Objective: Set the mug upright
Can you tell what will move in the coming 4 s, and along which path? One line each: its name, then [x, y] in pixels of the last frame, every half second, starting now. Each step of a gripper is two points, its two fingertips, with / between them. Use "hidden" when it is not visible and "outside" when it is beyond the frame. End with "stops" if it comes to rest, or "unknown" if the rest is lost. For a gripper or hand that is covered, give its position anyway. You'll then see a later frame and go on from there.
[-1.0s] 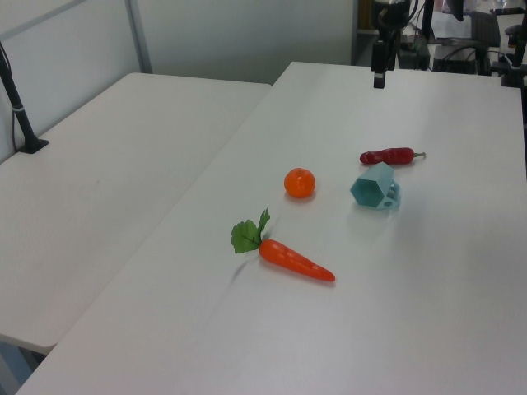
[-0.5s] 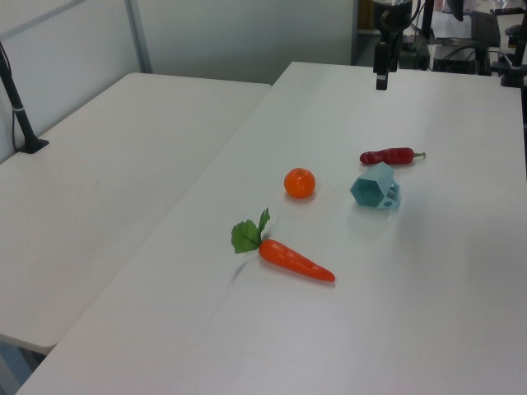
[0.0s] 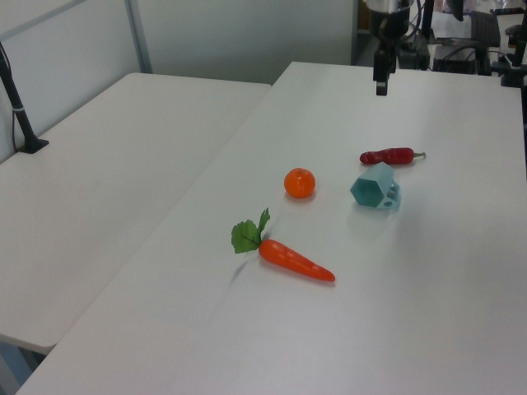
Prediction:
teal hexagonal mug: [375, 186] [375, 186] [375, 186] [375, 186] [376, 183] [376, 149] [348, 176] [349, 190] [349, 189]
gripper: [395, 76]/[386, 96] [387, 111]/[382, 141] [379, 147]/[375, 182] [382, 163]/[379, 195] [385, 166]/[384, 177] [388, 141]/[387, 143] [356, 169]/[355, 171] [353, 177]/[353, 181] [356, 142]/[355, 159]

